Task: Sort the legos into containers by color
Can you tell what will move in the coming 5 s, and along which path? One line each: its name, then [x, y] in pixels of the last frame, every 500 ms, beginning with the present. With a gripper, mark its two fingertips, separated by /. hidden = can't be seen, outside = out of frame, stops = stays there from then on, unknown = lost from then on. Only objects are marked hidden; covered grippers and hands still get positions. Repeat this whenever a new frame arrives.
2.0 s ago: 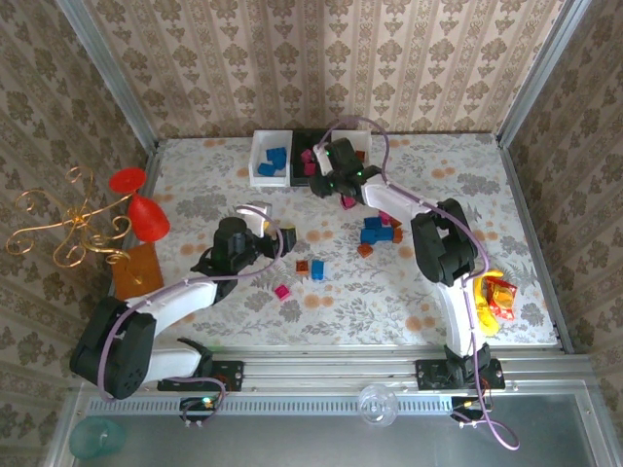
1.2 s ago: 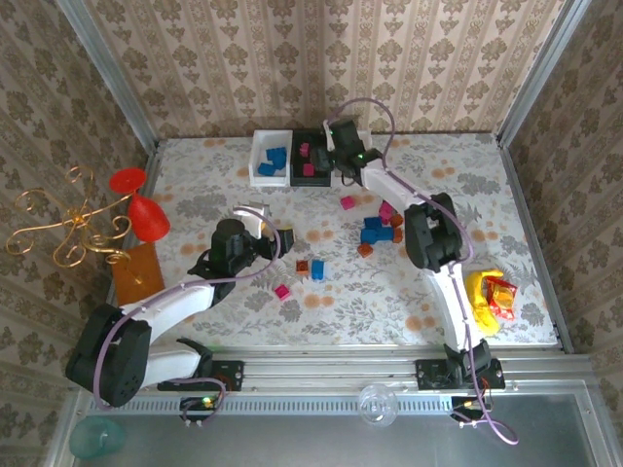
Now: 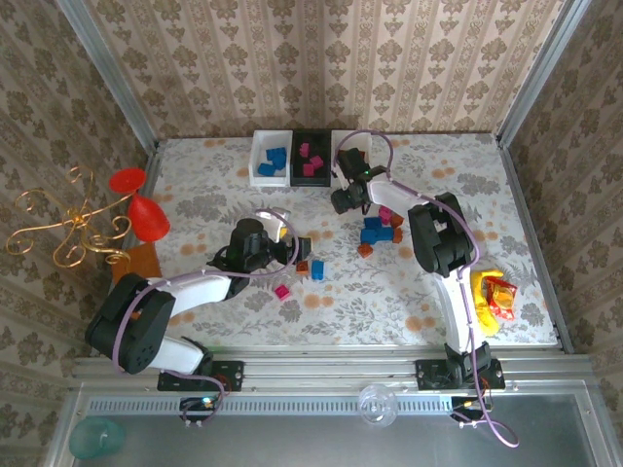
robot's left gripper: [287, 229]/[310, 238] [286, 229]/[309, 237] [272, 223]/[297, 230] [264, 220]/[290, 226] [263, 220]/[290, 226] [272, 222]/[296, 229] [272, 250]/[297, 258] [271, 285]/[294, 295] [279, 286]/[294, 294] [281, 289]/[290, 294] [292, 219]/[302, 221]
robot's right gripper: [341, 205]/[358, 197] [340, 205]/[350, 201] [316, 188]/[324, 185] [307, 143]/[317, 140] [305, 150]/[322, 145] [327, 188]/[346, 182] [346, 228]/[373, 219] [338, 250]/[362, 238] [335, 277]/[354, 262] [334, 275]/[353, 259] [332, 254]/[354, 241]

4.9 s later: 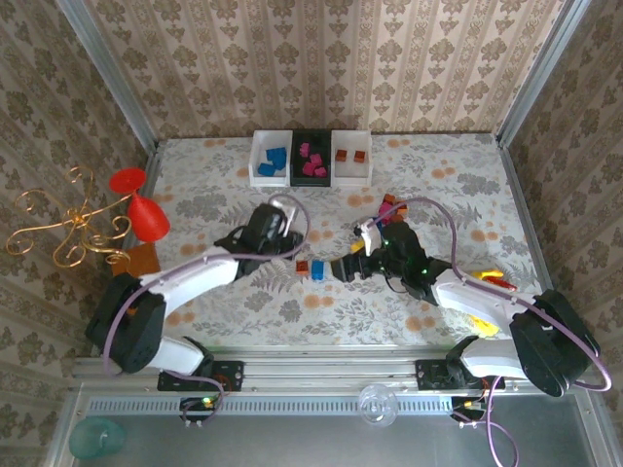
robot's left gripper: [289, 235]/[298, 238] [301, 162]/[310, 163] [297, 144]/[316, 147] [296, 175]/[317, 180] [287, 222]/[307, 228] [289, 231]/[309, 238] stops
robot's right gripper: [331, 262]/[352, 248] [349, 240]/[377, 232] [356, 240]/[385, 233] [372, 216]/[401, 218] [370, 205]/[391, 208] [371, 210]/[391, 213] [373, 212]/[392, 216] [368, 214]/[386, 218] [365, 211]/[384, 214] [360, 204]/[378, 207] [359, 207]/[372, 207]

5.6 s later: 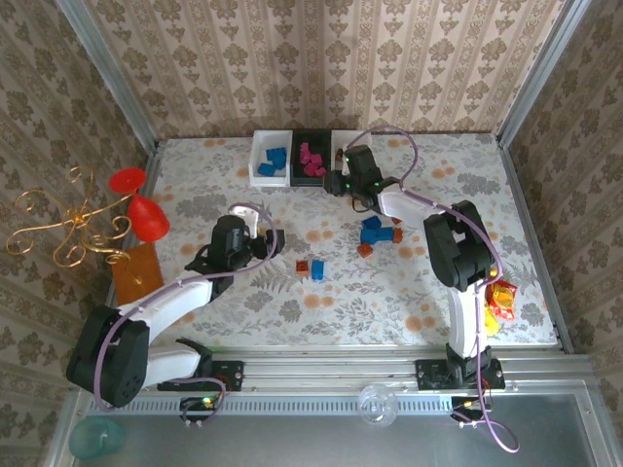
robot's left gripper: [260, 228]/[281, 231] [263, 224]/[284, 228] [272, 224]/[292, 230] [295, 231]/[313, 240] [295, 232]/[313, 241] [294, 230]/[312, 240] [294, 231]/[312, 240] [294, 232]/[312, 241] [294, 231]/[312, 240] [269, 225]/[290, 229] [270, 224]/[290, 229]
robot's right gripper: [329, 180]/[339, 180] [307, 152]/[318, 152] [318, 160]/[335, 160] [374, 202]/[396, 203] [374, 202]/[394, 203] [372, 200]/[392, 201] [358, 207]/[375, 207] [361, 203]/[381, 202] [362, 202]/[373, 202] [335, 182]/[344, 182] [313, 145]/[322, 145]

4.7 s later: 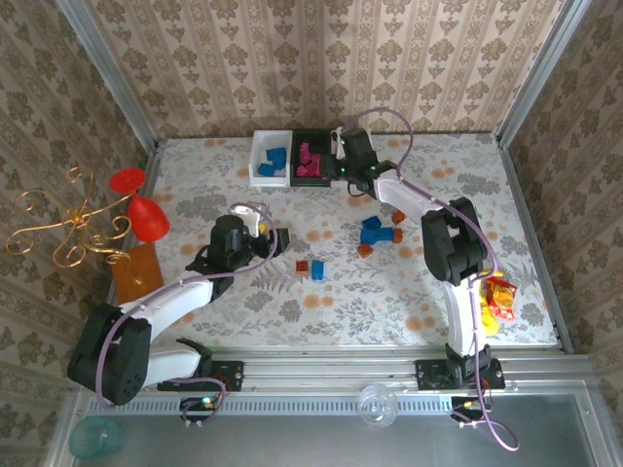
robot's left gripper: [265, 226]/[286, 229] [271, 224]/[291, 229] [277, 224]/[297, 231] [295, 229]/[314, 238] [284, 250]/[303, 259] [286, 271]/[303, 283] [296, 258]/[308, 266] [300, 253]/[308, 258] [318, 190]/[327, 193] [341, 158]/[350, 161] [332, 156]/[350, 163]
robot's right gripper: [324, 165]/[333, 164] [311, 139]/[322, 139] [322, 155]/[342, 154] [353, 219]/[376, 216] [346, 236]/[370, 231] [353, 244]/[377, 240] [355, 239]/[380, 235] [353, 242]/[376, 238] [363, 238]/[391, 234] [372, 233]/[405, 231] [372, 236]/[404, 234]

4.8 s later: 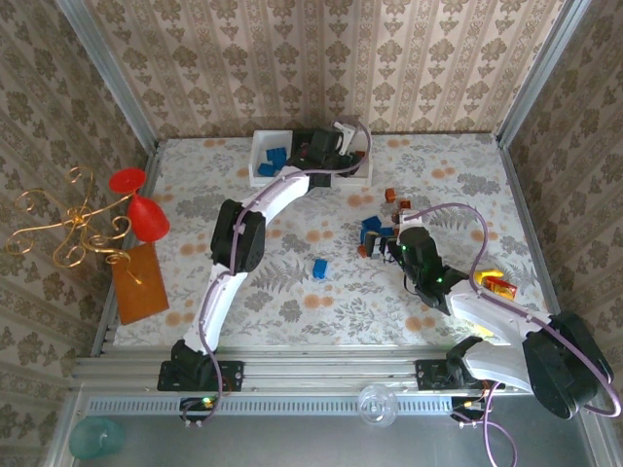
orange lego brick: [365, 250] hidden hidden hidden hidden hidden [343, 166] stops
robot's left gripper: [340, 152]/[356, 158] [309, 177]/[329, 184] [286, 215]/[306, 221] [282, 227]/[302, 234] [274, 231]/[294, 237] [283, 231]/[303, 240] [286, 230]/[306, 240] [292, 234]/[311, 245] [302, 238]/[321, 252] stops
robot's right gripper: [373, 233]/[407, 231] [355, 241]/[382, 237] [352, 252]/[376, 248] [347, 254]/[365, 250] [346, 251]/[356, 248] [340, 190]/[349, 191] [342, 150]/[353, 153] [357, 165]/[379, 167] [389, 182]/[411, 185] [385, 187]/[399, 189] [384, 195]/[393, 196]

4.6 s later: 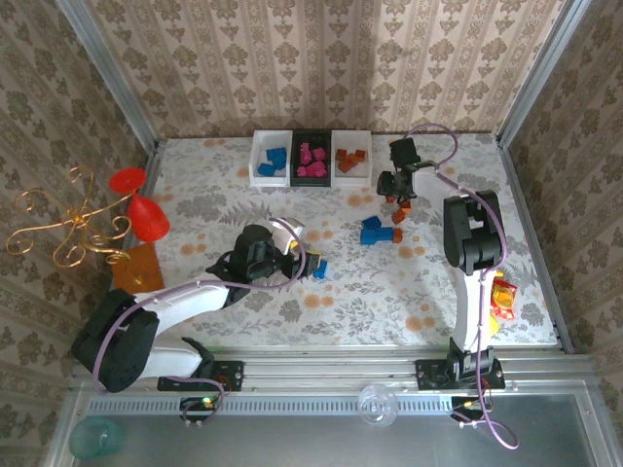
orange lego brick: [390, 196] hidden hidden hidden [359, 174] stops
robot's left gripper: [300, 240]/[319, 253] [300, 240]/[319, 254] [296, 237]/[316, 249] [291, 214]/[314, 223] [296, 218]/[318, 229] [308, 225]/[326, 237] [308, 225]/[326, 237] [308, 225]/[326, 237] [308, 225]/[326, 237] [306, 224]/[325, 236] [295, 208]/[318, 217]
robot's right gripper: [384, 188]/[398, 190] [384, 194]/[392, 195] [362, 169]/[369, 171] [354, 147]/[364, 149] [371, 173]/[393, 175] [389, 203]/[411, 207] [387, 215]/[406, 219] [385, 217]/[400, 221] [387, 214]/[398, 217] [377, 198]/[384, 200] [354, 155]/[361, 156]

